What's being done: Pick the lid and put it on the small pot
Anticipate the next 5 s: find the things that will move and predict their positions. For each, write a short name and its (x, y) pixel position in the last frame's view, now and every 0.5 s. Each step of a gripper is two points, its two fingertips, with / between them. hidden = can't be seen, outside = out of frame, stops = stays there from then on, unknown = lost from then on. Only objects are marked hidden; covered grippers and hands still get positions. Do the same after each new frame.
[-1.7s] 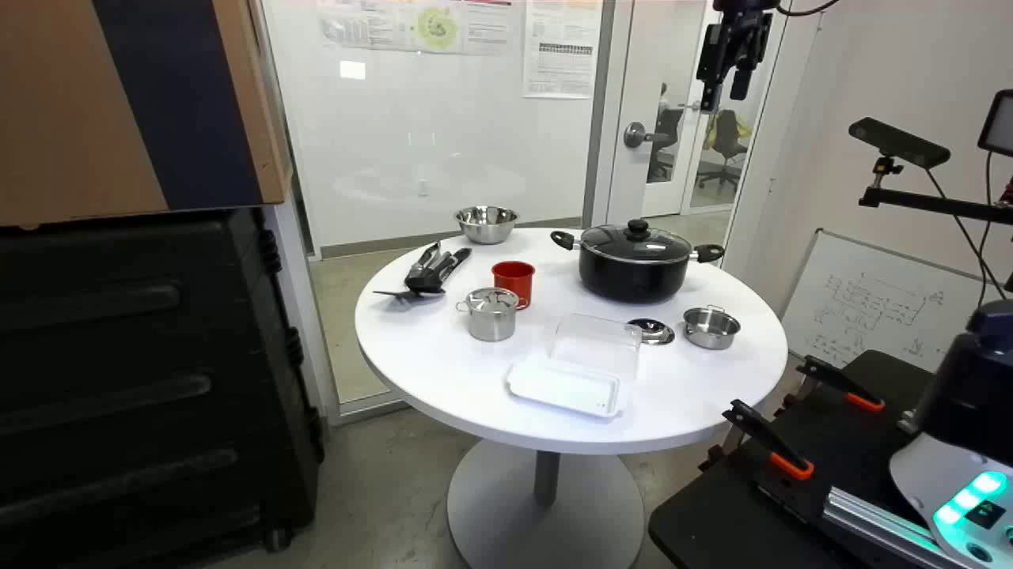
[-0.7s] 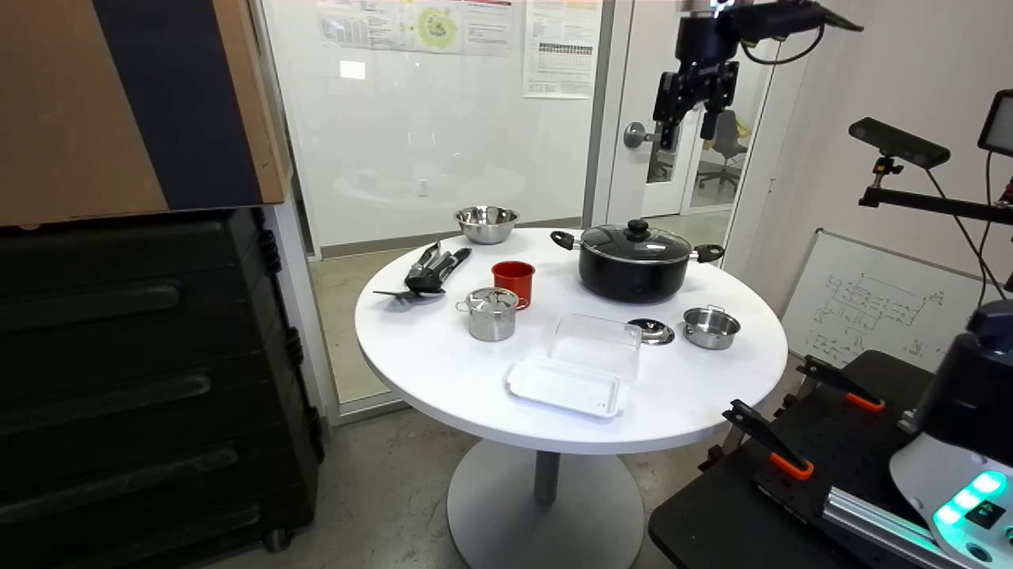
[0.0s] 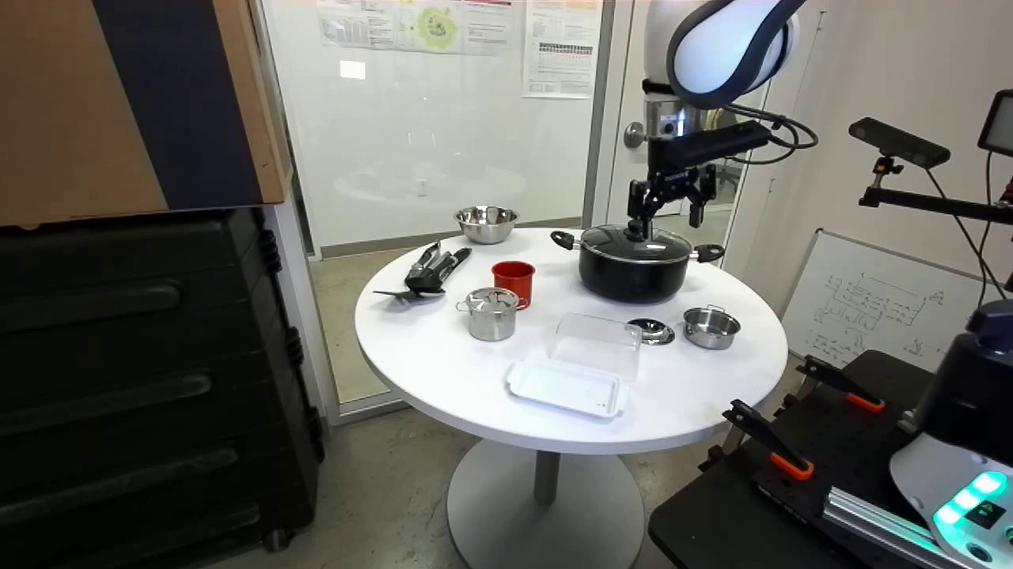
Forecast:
gripper: (691, 226)/(647, 239) (699, 238)/(653, 252) (698, 238)/(653, 252) (692, 253)/(649, 263) (695, 283)/(655, 295) (694, 286)/(654, 298) (682, 304)/(643, 317) (680, 308)/(641, 320) (671, 314)/(632, 325) (667, 320)/(628, 331) (665, 320)/(626, 330)

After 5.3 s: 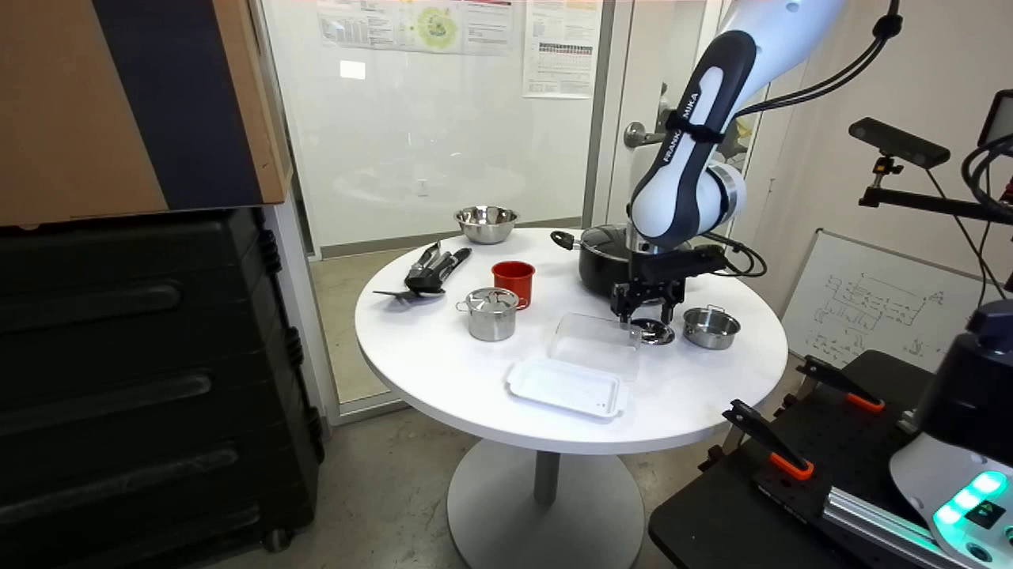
small steel lid: (649, 330) (647, 330) (646, 329) (668, 323) (693, 316) (717, 310) (719, 311) (721, 312) (721, 314) (717, 316) (714, 319)
gripper: (663, 323)/(627, 332) (654, 326)/(639, 329) (652, 325)/(645, 327) (656, 303)/(649, 304) (683, 296)/(675, 298) (725, 303)/(717, 305) (731, 304)/(723, 306) (730, 305)/(721, 306) (730, 306)/(722, 307) (725, 307)/(717, 309) (718, 313)/(710, 314)

